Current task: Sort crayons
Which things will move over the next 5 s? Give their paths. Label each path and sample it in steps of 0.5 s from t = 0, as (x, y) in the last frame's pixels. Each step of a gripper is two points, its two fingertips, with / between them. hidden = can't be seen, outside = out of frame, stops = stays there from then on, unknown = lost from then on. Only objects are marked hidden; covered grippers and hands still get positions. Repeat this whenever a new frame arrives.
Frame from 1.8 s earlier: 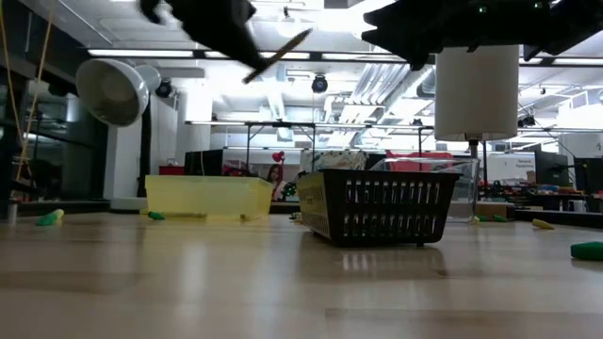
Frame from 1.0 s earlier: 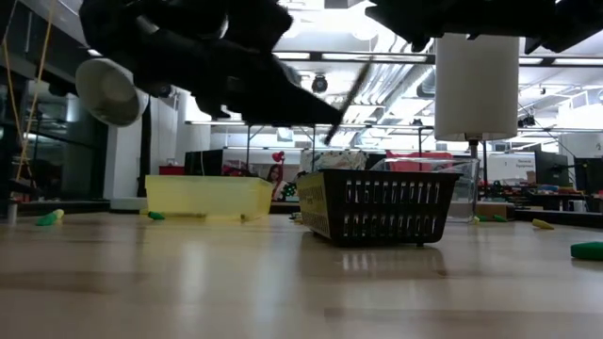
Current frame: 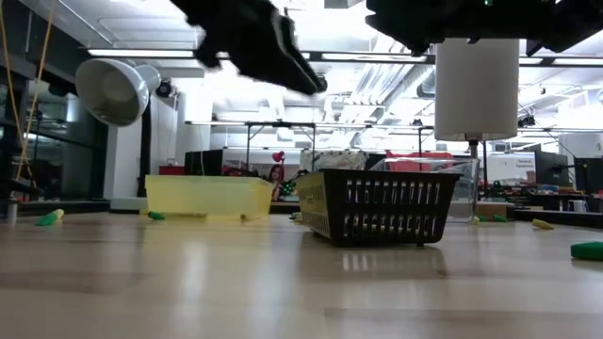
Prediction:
tan-brown crayon: hidden hidden hidden hidden hidden hidden hidden hidden hidden (497, 140) (297, 191)
robot's left gripper: (317, 86)/(312, 91) (246, 8)/outside (238, 6)/outside outside (236, 8)/(232, 0) (237, 15)/(233, 9) (237, 15)/(233, 9) (237, 15)/(233, 9) outside outside outside
robot's right gripper: (366, 6)/(364, 20) (374, 4)/(370, 20) (512, 27)/(514, 55) outside outside outside outside outside outside (466, 103)/(466, 103) (335, 43)/(335, 44)

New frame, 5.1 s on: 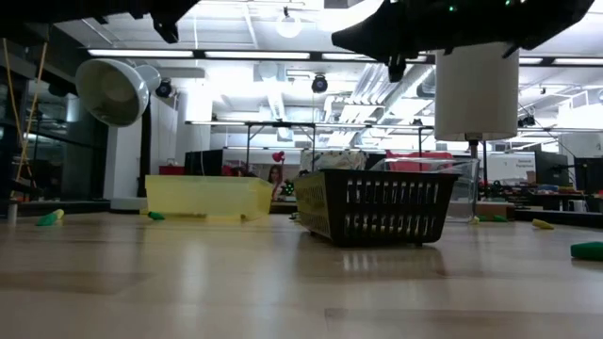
tan-brown crayon: (293, 216) (269, 220) (269, 220) (269, 220) (269, 220) (269, 220) (280, 191) (298, 142) (316, 94) (223, 64) (102, 40)
robot's left gripper: outside (231, 17)/(227, 0) outside outside outside outside outside outside outside outside outside
robot's right gripper: (333, 40)/(333, 40) (332, 51)/(332, 51) (289, 159)/(289, 159) (264, 196)/(272, 194) (264, 200)/(282, 199) (259, 226)/(278, 224) (276, 223)/(277, 223) (308, 164)/(309, 164) (321, 113)/(322, 113) (305, 37)/(305, 37) (192, 78)/(192, 78)

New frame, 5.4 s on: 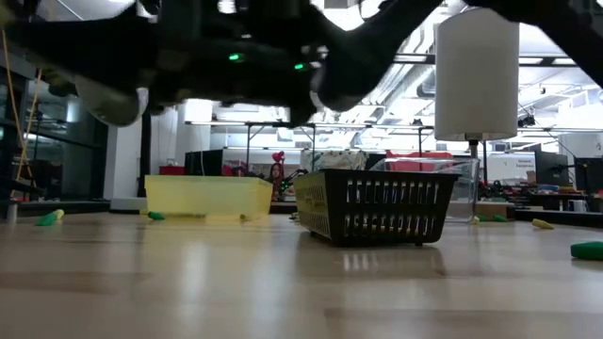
robot's right gripper: (12, 32)/(12, 32) outside outside outside outside outside outside outside outside (191, 187)/(186, 190) (323, 79)/(321, 83)

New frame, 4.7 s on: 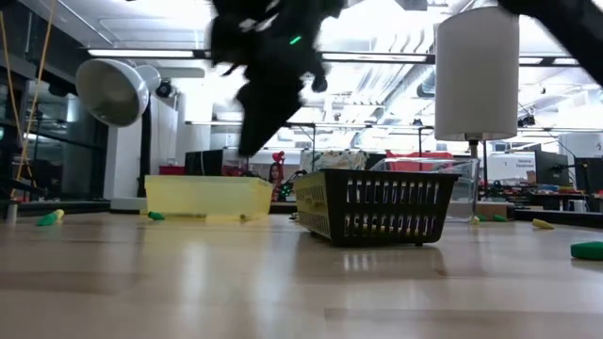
gray crayon: hidden hidden hidden hidden hidden hidden hidden hidden hidden (12, 256) (50, 250)
robot's left gripper: outside outside (133, 31)/(132, 30) outside outside outside outside outside outside outside (207, 90)/(207, 90)
robot's right gripper: (254, 152)/(247, 154) (353, 28)/(352, 41) (367, 25)/(365, 38) (367, 28)/(365, 43) (367, 28)/(365, 43) (367, 28)/(365, 43) (367, 28)/(365, 43) (367, 28)/(365, 42) (367, 28)/(365, 42) (367, 28)/(365, 43) (367, 34)/(365, 48)

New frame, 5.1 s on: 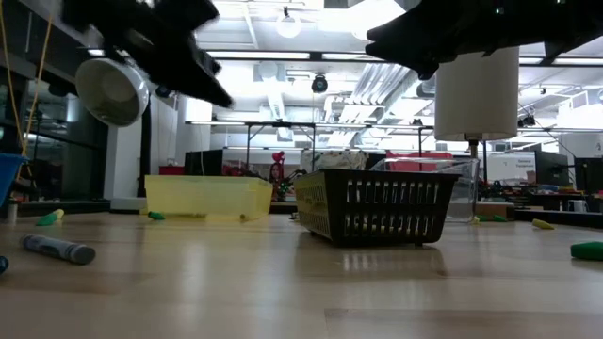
dark crayon: (301, 218) (301, 218) (301, 218) (301, 218) (301, 218) hidden hidden hidden hidden (290, 155) (258, 111)
robot's left gripper: (234, 105)/(234, 105) (262, 90)/(262, 90) (296, 142)/(297, 143) (300, 205)/(299, 211) (294, 214)/(292, 219) (292, 218)/(290, 222) (292, 220)/(291, 221) (292, 207)/(292, 207) (298, 178)/(298, 178) (275, 142)/(275, 142) (219, 93)/(219, 93)
robot's right gripper: (367, 38)/(366, 51) (364, 60)/(366, 74) (360, 61)/(363, 73) (361, 69)/(364, 80) stops

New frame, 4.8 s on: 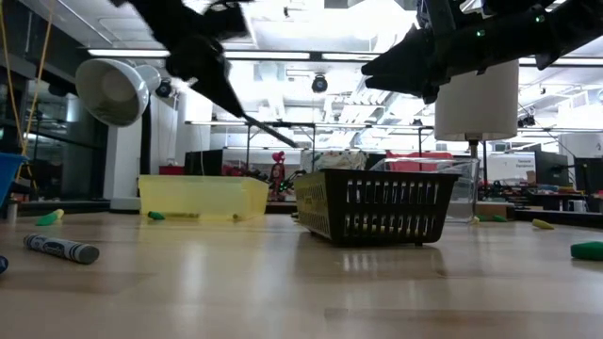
dark crayon: (269, 131) (241, 81) (240, 70) (245, 67) (309, 95) (362, 124) (377, 142) (382, 153) hidden (452, 219) (452, 220)
robot's left gripper: (242, 114)/(242, 114) (207, 59)/(207, 59) (207, 53)/(207, 53) (211, 49)/(211, 49) (284, 81)/(284, 81) (344, 107)/(344, 107) (382, 110)/(382, 110) (378, 109)/(385, 110) (311, 83)/(317, 81) (238, 35)/(236, 23) (236, 30)/(232, 16)
robot's right gripper: (362, 73)/(365, 84) (362, 69)/(365, 81) (362, 69)/(365, 81) (362, 69)/(365, 81) (361, 19)/(362, 34) (361, 14)/(362, 30) (362, 6)/(362, 23) (362, 5)/(362, 22) (362, 6)/(362, 23) (362, 12)/(361, 29) (361, 16)/(361, 32)

